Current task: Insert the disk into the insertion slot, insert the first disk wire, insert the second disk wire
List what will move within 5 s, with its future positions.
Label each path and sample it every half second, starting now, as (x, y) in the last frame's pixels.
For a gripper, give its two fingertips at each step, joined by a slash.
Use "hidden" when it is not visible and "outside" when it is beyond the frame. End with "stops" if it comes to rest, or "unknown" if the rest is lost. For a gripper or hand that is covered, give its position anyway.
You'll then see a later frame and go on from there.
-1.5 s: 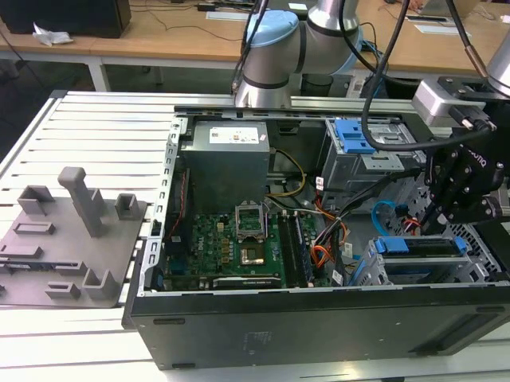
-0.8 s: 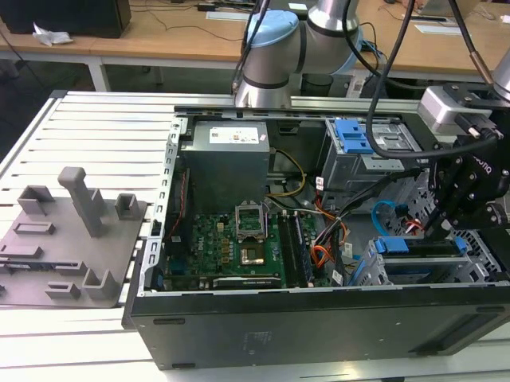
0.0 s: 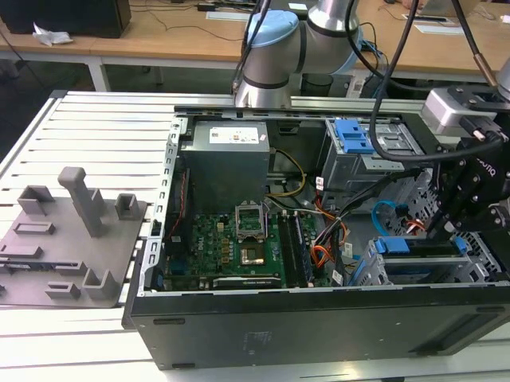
gripper: (439, 226)/(441, 230) (440, 225)/(442, 230) (440, 228)/(443, 232) (439, 232)/(442, 236) (439, 232)/(442, 237) (439, 229)/(444, 237) (448, 216)/(454, 225) (451, 214)/(457, 223) (454, 217)/(454, 218) stops

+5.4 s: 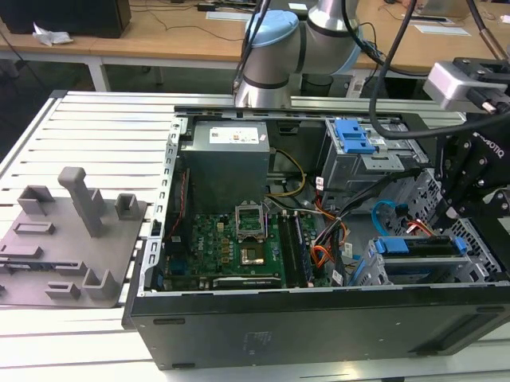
gripper: (441, 218)/(441, 218) (433, 218)/(433, 218) (431, 218)/(432, 218) (431, 218)/(431, 218) (431, 218)/(431, 218) (428, 213)/(434, 224) (426, 209)/(437, 225) (428, 206)/(438, 223) (423, 199)/(434, 215) (417, 191)/(427, 207) (414, 193)/(425, 208)

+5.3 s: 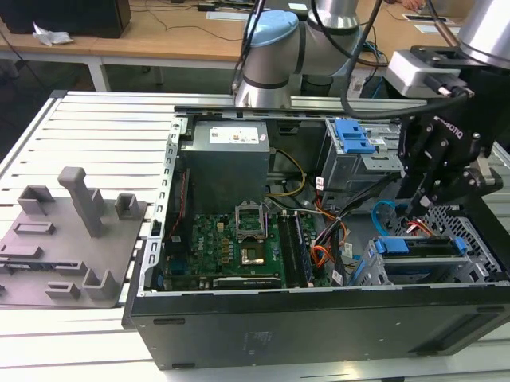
blue SATA data cable: (386, 216) (386, 216) (386, 216) (386, 216) (386, 216) (386, 216) (390, 214) (396, 213) stops
gripper: (407, 194)/(418, 209) (400, 197)/(411, 212) (396, 200)/(406, 215) (396, 201)/(406, 215) (399, 206)/(402, 210) (400, 206)/(402, 210) (405, 207)/(408, 210) (419, 206)/(422, 210) (419, 210)/(422, 213) stops

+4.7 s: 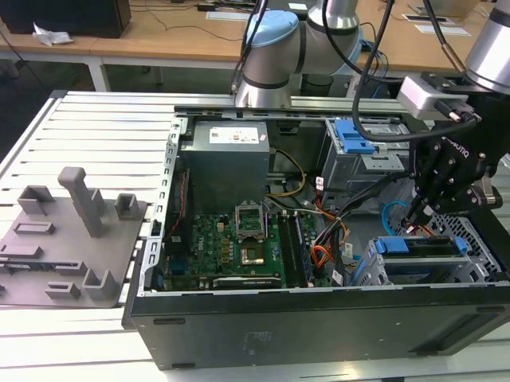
gripper: (418, 213)/(420, 216) (417, 212)/(419, 216) (416, 212)/(418, 215) (421, 221)/(423, 224) (424, 227)/(426, 231) (425, 227)/(427, 231) (424, 228)/(426, 231) (423, 229)/(425, 233) (422, 231)/(424, 235) stops

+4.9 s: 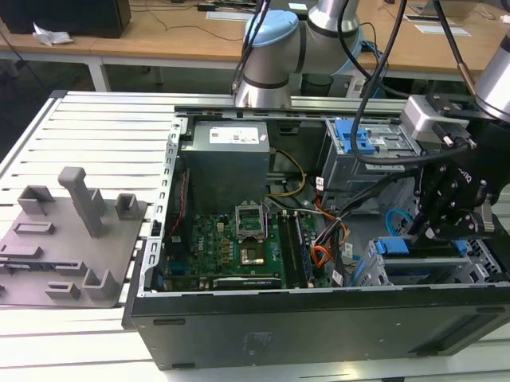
gripper: (420, 230)/(424, 239) (421, 229)/(425, 237) (427, 221)/(431, 229) (426, 216)/(430, 223) (427, 217)/(429, 221) (428, 218)/(430, 222) (429, 225)/(431, 229) (427, 227)/(429, 231) (426, 229)/(428, 233) (426, 231)/(428, 235) (424, 234)/(426, 238)

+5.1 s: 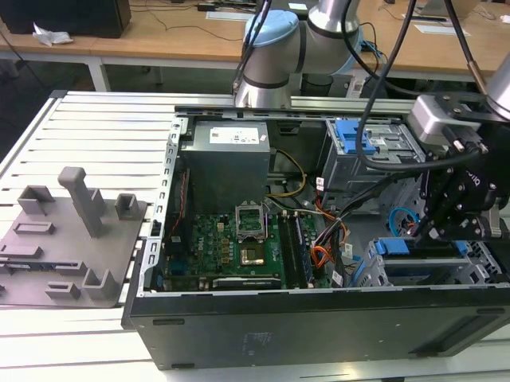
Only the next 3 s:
gripper: (424, 234)/(426, 238) (423, 234)/(425, 239) (426, 228)/(430, 237) (434, 215)/(439, 223) (441, 210)/(441, 210) (443, 207)/(443, 207) (438, 207)/(438, 208)

